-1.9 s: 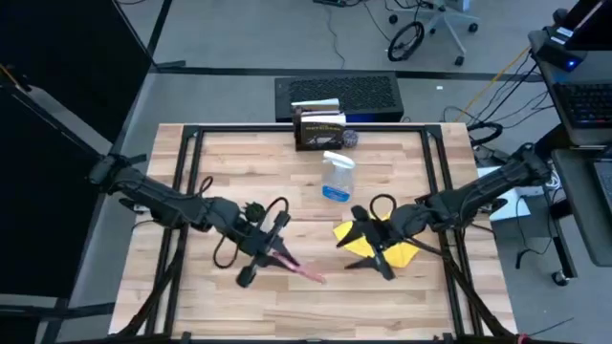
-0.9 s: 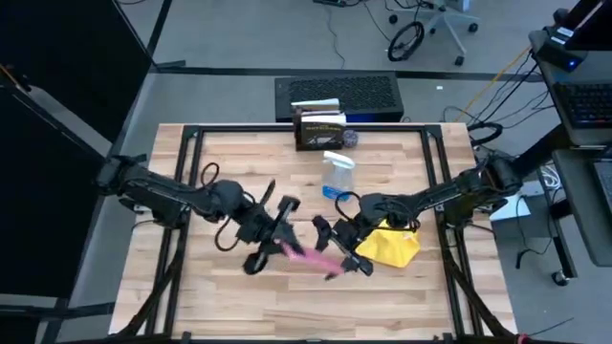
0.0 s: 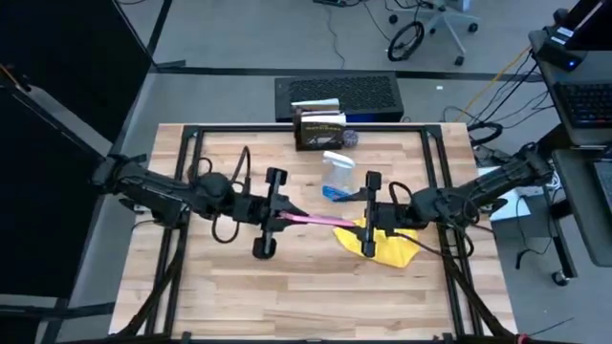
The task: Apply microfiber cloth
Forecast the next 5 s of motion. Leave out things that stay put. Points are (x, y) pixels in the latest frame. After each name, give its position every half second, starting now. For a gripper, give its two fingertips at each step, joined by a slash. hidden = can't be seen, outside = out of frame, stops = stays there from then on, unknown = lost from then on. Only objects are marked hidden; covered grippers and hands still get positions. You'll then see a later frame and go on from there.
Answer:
pink smartphone: (318, 220) (327, 202) (336, 182) (343, 157) (336, 149) (332, 154) (328, 152) (315, 150) (303, 152) (300, 169) (302, 180)
left gripper: (309, 215)/(307, 223) (311, 191)/(309, 207) (312, 169)/(311, 190) (311, 162)/(318, 173) (317, 156)/(325, 162) (314, 148)/(321, 148) (315, 145)/(319, 144) (303, 142)/(308, 144) (295, 143)/(300, 147) (296, 160)/(301, 163) (302, 172)/(306, 175)
right gripper: (332, 201)/(335, 226) (340, 191)/(344, 209) (351, 178)/(354, 189) (363, 157)/(362, 166) (356, 151)/(354, 160) (352, 155)/(351, 163) (347, 156)/(347, 164) (361, 157)/(353, 171) (372, 158)/(358, 176) (371, 155)/(359, 172) (363, 160)/(354, 176)

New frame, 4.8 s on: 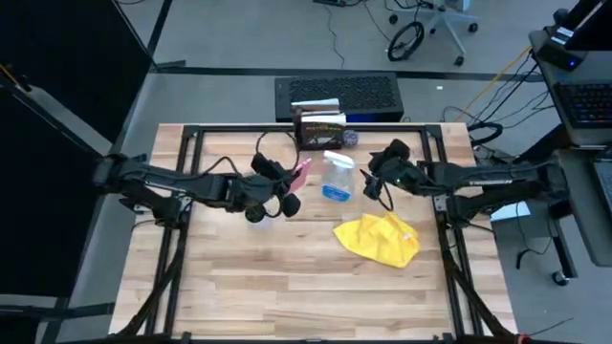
pink smartphone: (297, 179) (308, 182) (315, 197) (315, 216) (311, 210) (306, 187) (308, 181) (319, 177) (327, 176) (335, 175) (338, 173)
clear spray bottle: (338, 178) (330, 182) (332, 196) (335, 214) (336, 221) stops
left gripper: (297, 170)/(301, 173) (309, 175)/(313, 179) (316, 190)/(319, 194) (317, 208)/(320, 212) (312, 202)/(315, 207) (307, 182)/(310, 186) (309, 175)/(312, 180) (320, 171)/(322, 175) (327, 169)/(329, 174) (334, 168)/(335, 172) (336, 166)/(337, 171)
right gripper: (370, 153)/(360, 169) (353, 170)/(347, 187) (346, 194)/(342, 213) (347, 210)/(344, 230) (348, 208)/(346, 230) (347, 197)/(345, 223) (341, 197)/(340, 227) (332, 194)/(332, 224) (332, 196)/(332, 222) (333, 197)/(333, 220) (338, 195)/(339, 220)

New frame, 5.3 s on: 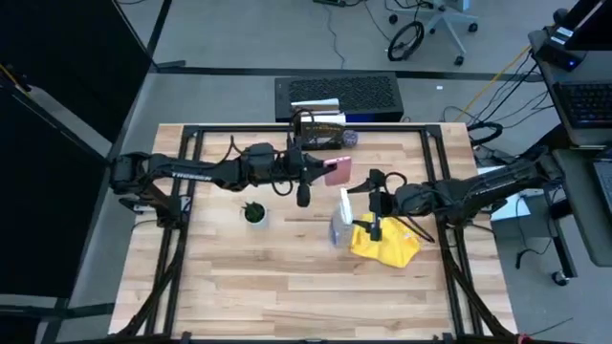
pink smartphone: (338, 171) (333, 165) (322, 187) (310, 234) (307, 269) (310, 285) (313, 297) stops
clear spray bottle: (341, 219) (346, 220) (347, 225) (348, 227) (348, 227) (348, 227) (346, 224) (333, 209) (321, 194) stops
left gripper: (336, 164)/(337, 169) (331, 160)/(333, 163) (323, 177)/(323, 182) (314, 221)/(312, 226) (309, 253)/(307, 259) (309, 268)/(307, 273) (308, 275)/(307, 280) (310, 256)/(311, 264) (311, 236)/(315, 247) (300, 261)/(298, 273) (297, 293)/(293, 304)
right gripper: (346, 191)/(348, 221) (358, 185)/(359, 214) (370, 191)/(370, 217) (374, 207)/(373, 233) (373, 220)/(372, 245) (374, 225)/(373, 249) (375, 229)/(374, 252) (374, 231)/(373, 250) (374, 234)/(372, 248) (375, 239)/(373, 246) (371, 244)/(369, 249)

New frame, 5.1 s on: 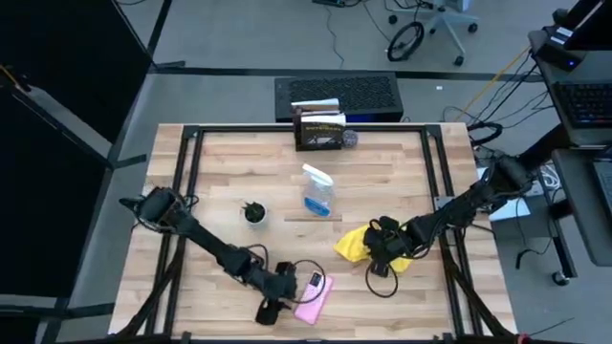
pink smartphone: (313, 297) (329, 296) (333, 294) (337, 293) (340, 291) stops
yellow microfiber cloth: (376, 245) (375, 247) (368, 264) (362, 281) (358, 293) (358, 297) (355, 299) (352, 298) (351, 297) (353, 295) (358, 294)
left gripper: (296, 299)/(293, 310) (316, 308)/(312, 317) (323, 296)/(319, 303) (330, 283)/(327, 289) (335, 275)/(334, 280) (340, 272)/(338, 276) stops
right gripper: (370, 245)/(368, 250) (368, 252)/(366, 259) (360, 267)/(358, 273) (351, 282)/(350, 288) (346, 293)/(345, 299) (344, 299)/(343, 305) (341, 301)/(340, 307) (337, 302)/(336, 308) (334, 301)/(334, 306) (337, 298)/(336, 303) (346, 295)/(345, 301)

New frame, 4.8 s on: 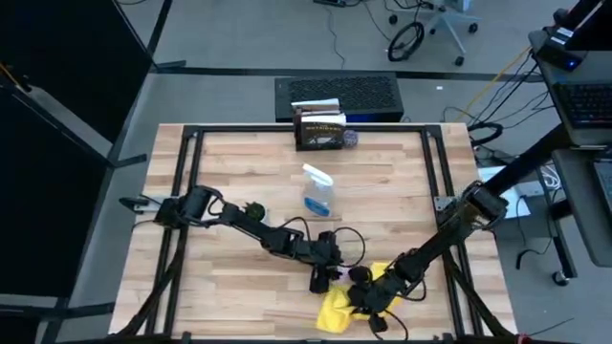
pink smartphone: (341, 289) (345, 289) (346, 289) (346, 289) (344, 290) (342, 292) (345, 297) (348, 302) (350, 305) stops
yellow microfiber cloth: (357, 298) (360, 288) (368, 296) (369, 283) (368, 288) (366, 297) (362, 295) (362, 298) (369, 305) (370, 301) (369, 297)
left gripper: (341, 272)/(339, 276) (341, 272)/(339, 275) (342, 272)/(340, 276) (342, 272)/(340, 275) (342, 272)/(339, 278) (342, 273)/(339, 281) (342, 277)/(339, 283) (343, 276)/(340, 281) (345, 274)/(342, 279) (345, 284)/(342, 290) (345, 290)/(342, 297)
right gripper: (348, 303)/(348, 309) (342, 284)/(341, 290) (356, 293)/(355, 299) (349, 276)/(348, 281) (349, 283)/(348, 289) (350, 295)/(349, 300) (345, 292)/(344, 298) (345, 296)/(344, 302) (357, 304)/(357, 309) (366, 291)/(366, 296) (364, 289)/(364, 295)

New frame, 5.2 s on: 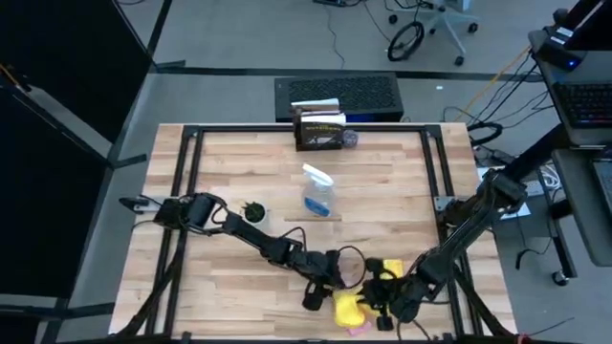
yellow microfiber cloth: (368, 294) (360, 296) (382, 310) (391, 278) (401, 251) (401, 255) (401, 258) (399, 260) stops
left gripper: (345, 290)/(342, 296) (345, 287)/(342, 293) (345, 281)/(341, 289) (341, 272)/(338, 281) (335, 268)/(333, 277) (329, 283)/(326, 293) (331, 286)/(328, 296) (335, 287)/(332, 296) stops
right gripper: (358, 295)/(357, 302) (345, 295)/(345, 301) (367, 323)/(368, 329) (379, 281)/(378, 287) (393, 244)/(391, 249) (396, 249)/(390, 261) (378, 268)/(370, 286) (363, 279)/(359, 298) stops

